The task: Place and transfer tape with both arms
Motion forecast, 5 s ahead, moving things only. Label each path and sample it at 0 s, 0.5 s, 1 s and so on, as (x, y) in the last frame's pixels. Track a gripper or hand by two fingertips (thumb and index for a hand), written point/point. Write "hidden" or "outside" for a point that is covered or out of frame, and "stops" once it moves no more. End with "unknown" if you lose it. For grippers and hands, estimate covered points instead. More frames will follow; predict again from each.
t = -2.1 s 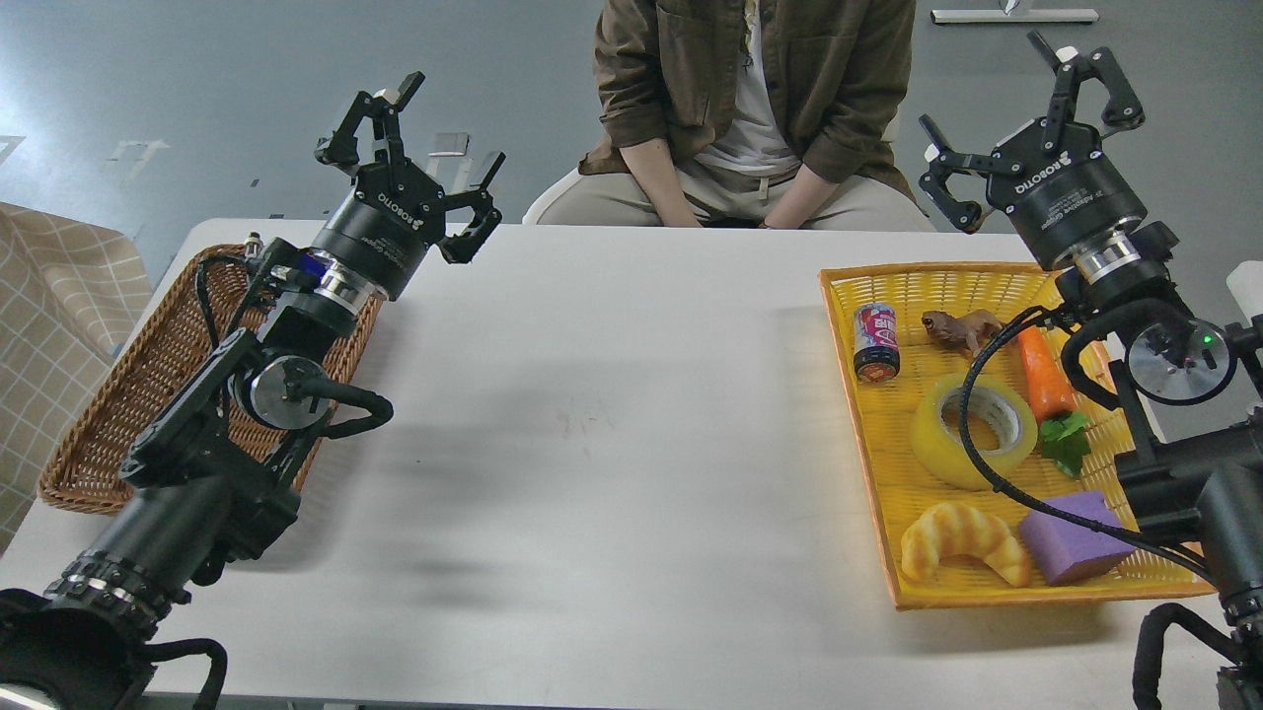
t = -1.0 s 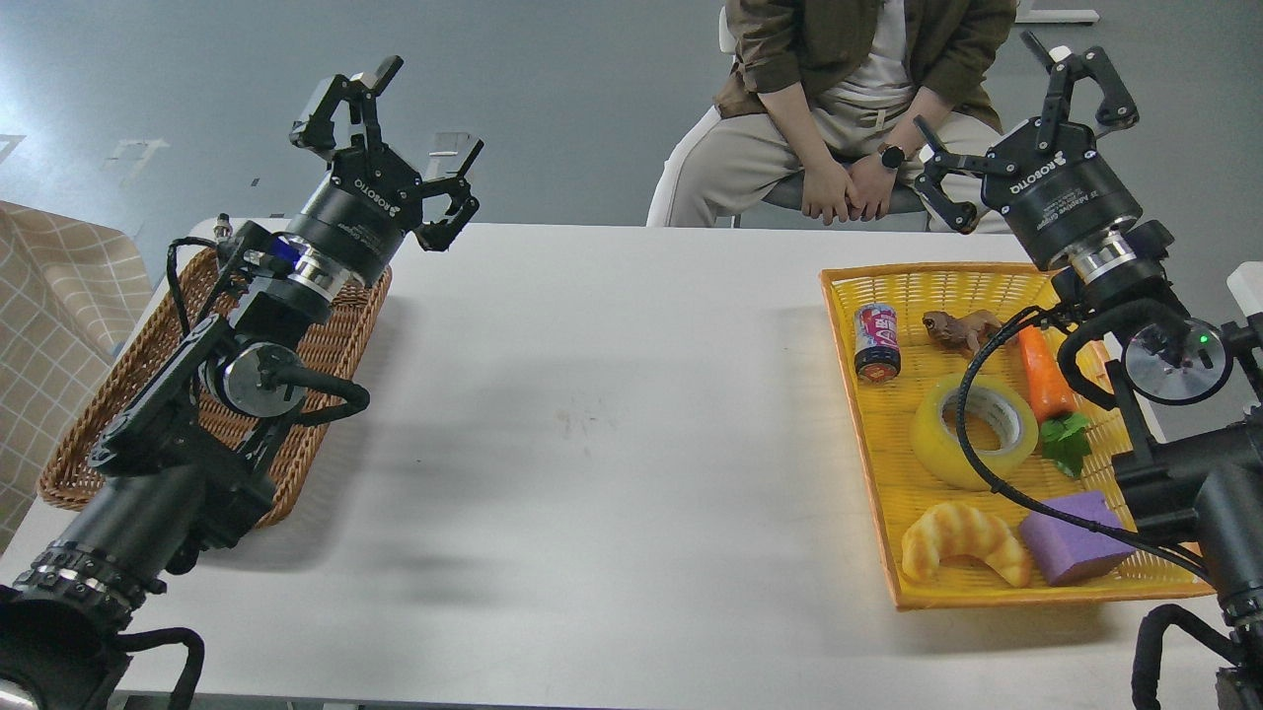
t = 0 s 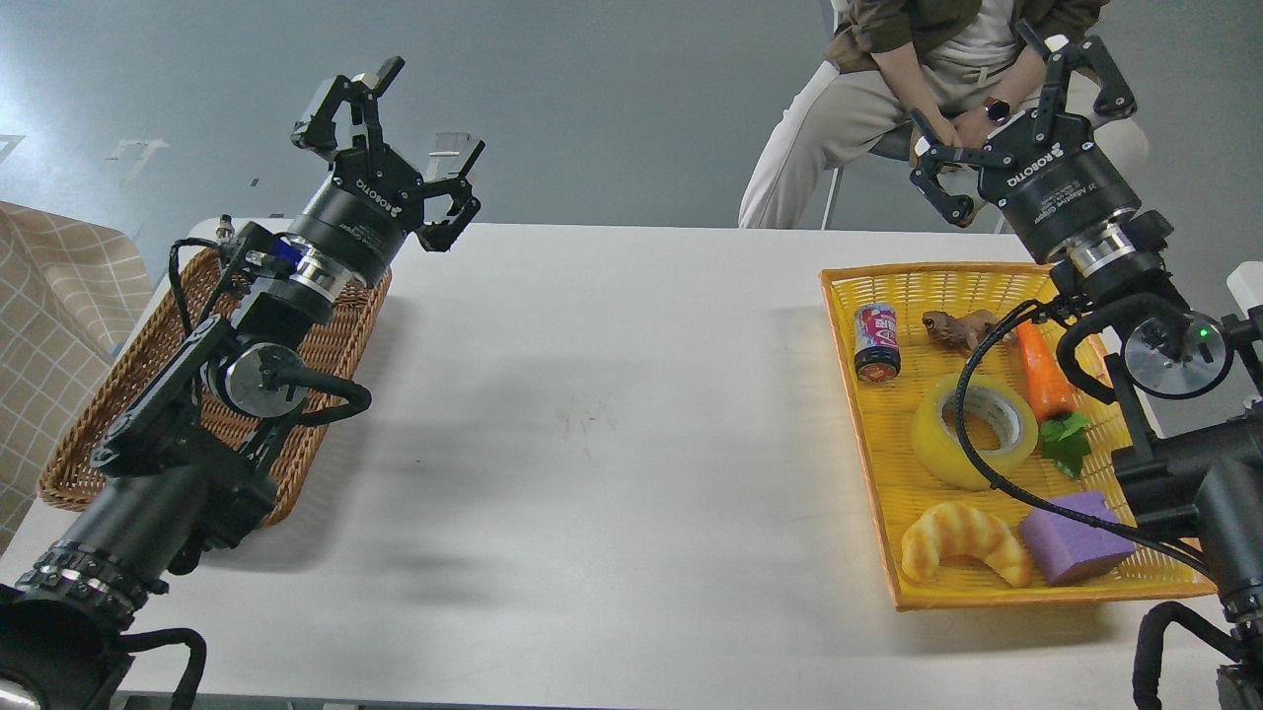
yellow tape roll: (975, 430) (975, 430) (975, 430) (975, 430) (975, 430) (975, 430) (975, 430) (975, 430) (974, 430) (970, 422) (966, 364)
hand on the left: (955, 142)/(951, 168) (990, 134)/(982, 158) (1039, 116)/(1031, 143) (1058, 123)/(1048, 150) (1077, 125)/(1068, 150) (1104, 130)/(1094, 154) (1163, 150)/(1149, 173) (1212, 172)/(1196, 195) (1238, 191)/(1220, 214) (1259, 210)/(1242, 233) (1261, 223)/(1253, 245)
hand on the right: (953, 134)/(961, 162) (989, 121)/(995, 149) (1040, 107)/(1045, 137) (1064, 114)/(1070, 143) (1079, 116)/(1086, 146) (1102, 122)/(1109, 151) (1157, 140)/(1165, 168) (1204, 161)/(1211, 189) (1224, 176)/(1231, 205) outside outside
robot's right gripper: (1024, 23)/(922, 102) (1020, 26)/(919, 105) (964, 80)/(903, 172) (1004, 79)/(987, 173) (987, 201)/(1036, 243) (1017, 306)/(1096, 317) (1004, 378)/(1078, 394) (987, 407)/(1051, 413) (979, 415)/(1032, 419) (998, 419)/(998, 419) (1017, 345)/(1017, 345)

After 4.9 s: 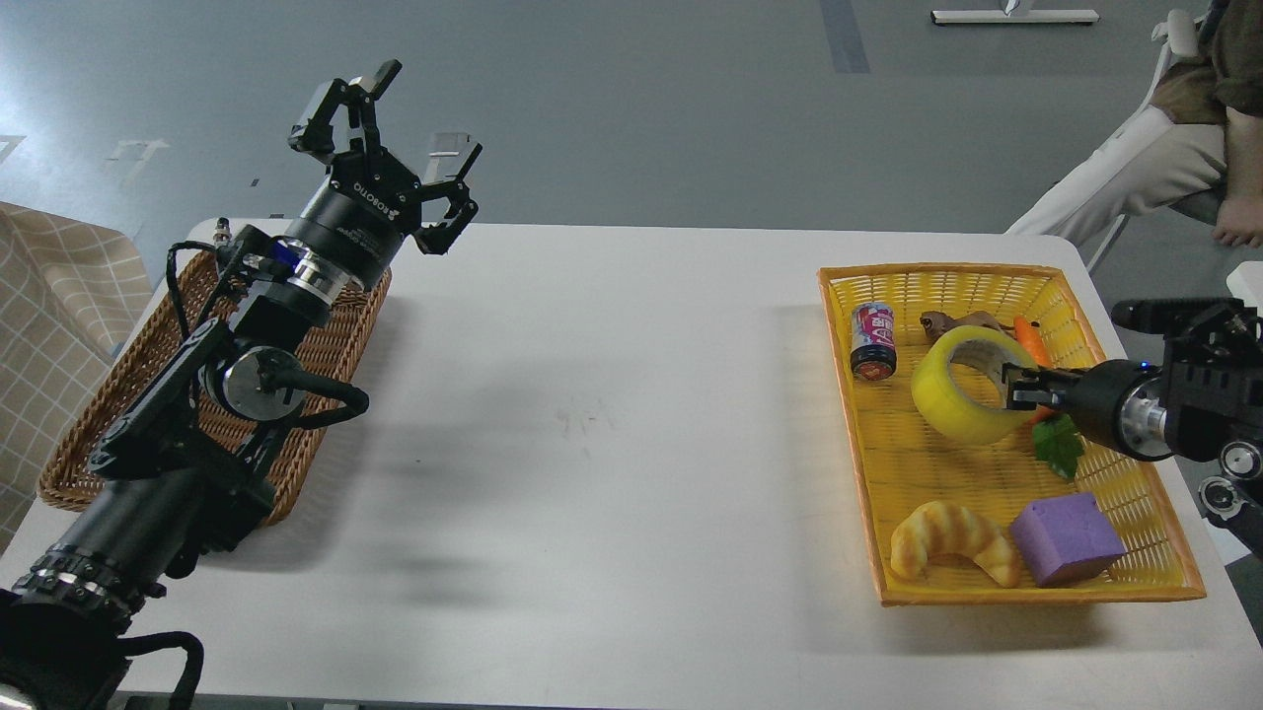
yellow tape roll: (975, 385) (924, 262) (721, 292) (632, 342) (630, 378) (628, 414) (631, 427) (634, 435) stops
robot's right gripper: (1014, 365)/(1014, 365) (982, 220)/(982, 220) (749, 272)/(749, 272) (628, 344)/(628, 344) (655, 378)/(655, 378) (654, 398)/(654, 398) (651, 404)/(659, 400) (631, 427)/(696, 397) (570, 396)/(640, 369) (674, 211)/(741, 222) outside/(888, 19)

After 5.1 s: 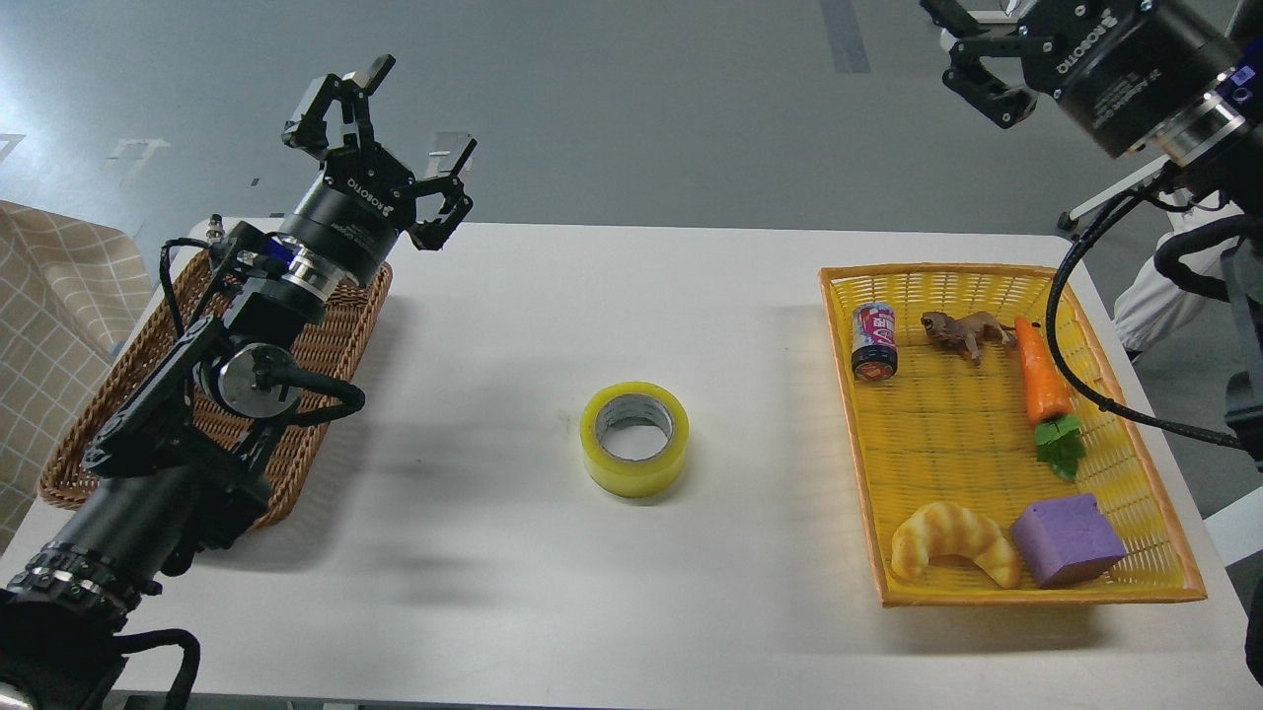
yellow tape roll: (634, 438) (634, 438) (634, 438) (634, 438) (634, 438) (634, 438) (634, 438) (631, 439) (625, 436) (619, 380) (498, 305)
robot's left gripper: (386, 60)/(463, 135) (383, 44)/(463, 121) (391, 29)/(473, 109) (478, 89)/(503, 168) (594, 194)/(552, 215) (650, 345)/(593, 307) (639, 400)/(582, 361) (625, 411)/(590, 386) (606, 405)/(606, 405) (596, 338)/(596, 338) (462, 261)/(462, 261)
robot's right gripper: outside outside/(965, 56) outside/(955, 87) (1068, 66)/(962, 146) (1094, 104)/(987, 176) (1100, 116)/(993, 187) (1094, 127)/(988, 195) (1093, 139)/(989, 206) (1088, 147)/(985, 213) stops

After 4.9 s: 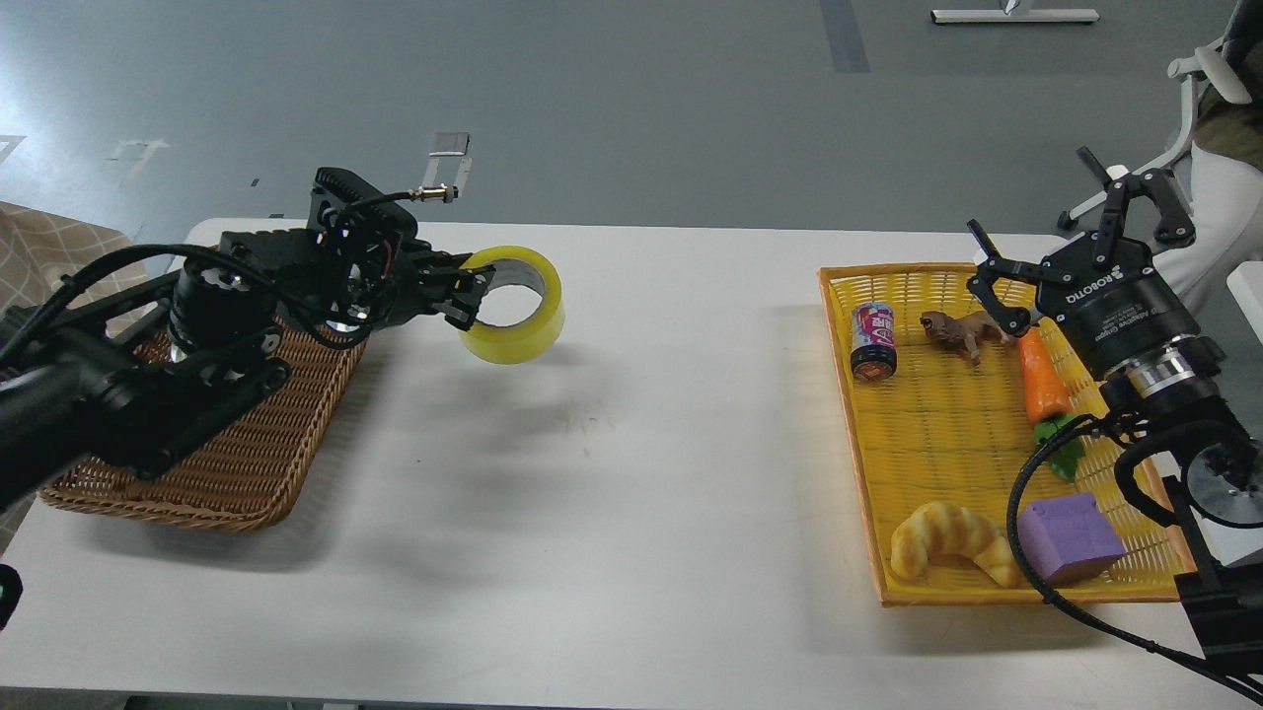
yellow tape roll: (509, 306) (397, 303) (284, 300) (237, 344) (220, 374) (221, 387) stops
robot's left gripper: (477, 268)/(477, 268) (319, 217)/(319, 217) (234, 268)/(234, 268) (189, 321)/(189, 321) (181, 350)/(181, 350) (187, 367)/(187, 367) (223, 369)/(152, 355) (277, 253)/(214, 259) (404, 74)/(401, 151) outside/(516, 95) (427, 3)/(498, 94)
robot's right gripper: (1085, 151)/(981, 216) (1067, 148)/(963, 211) (1051, 147)/(948, 209) (1041, 156)/(940, 216) (1040, 158)/(938, 218) (1041, 164)/(940, 223) (1041, 165)/(941, 224) (1042, 166)/(941, 225) (1074, 181)/(970, 236) (1100, 167)/(992, 224) (1105, 61)/(996, 138)

